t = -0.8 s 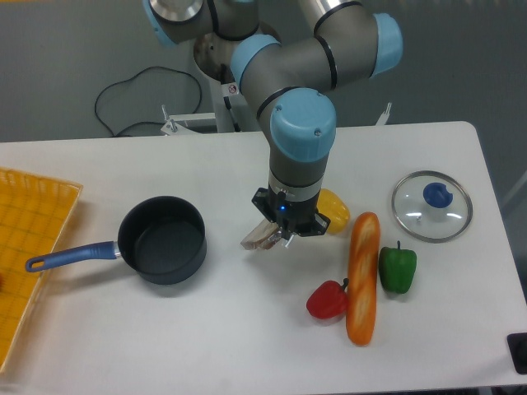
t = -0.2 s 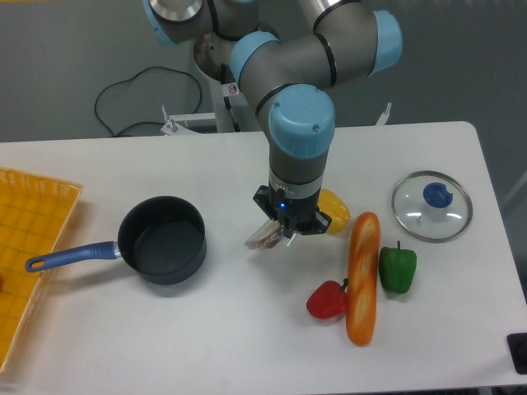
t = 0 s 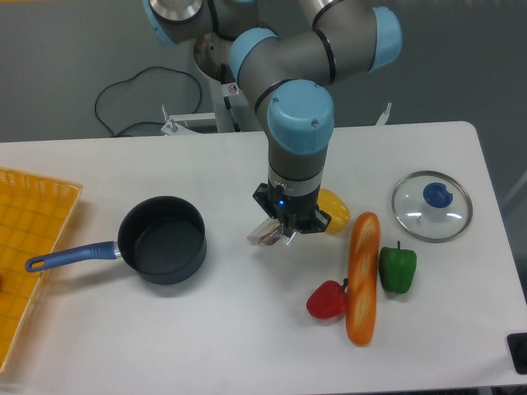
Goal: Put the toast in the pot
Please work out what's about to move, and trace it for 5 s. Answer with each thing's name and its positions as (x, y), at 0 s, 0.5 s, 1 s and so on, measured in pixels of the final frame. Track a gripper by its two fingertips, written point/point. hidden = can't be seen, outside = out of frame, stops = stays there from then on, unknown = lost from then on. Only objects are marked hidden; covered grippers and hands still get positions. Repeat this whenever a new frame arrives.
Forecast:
plastic-wrapped toast slice: (275, 226) (266, 223) (236, 215) (209, 208) (182, 201) (165, 204) (156, 216) (153, 222) (154, 228) (157, 237) (161, 247)
gripper: (289, 231)/(289, 231) (274, 226)/(274, 226) (235, 221)/(235, 221) (194, 203)/(194, 203) (160, 198)/(160, 198) (142, 204)/(142, 204) (127, 219)/(127, 219) (123, 229)/(123, 229) (126, 234)/(126, 234) (131, 244)/(131, 244) (144, 258)/(141, 251)

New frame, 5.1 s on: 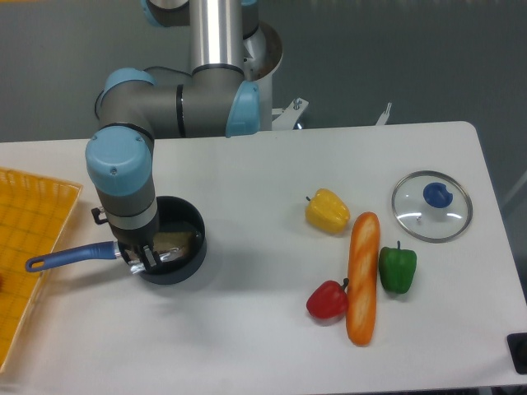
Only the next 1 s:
gripper: (146, 260)/(142, 251) (156, 268)/(147, 251) (172, 276)/(153, 244)

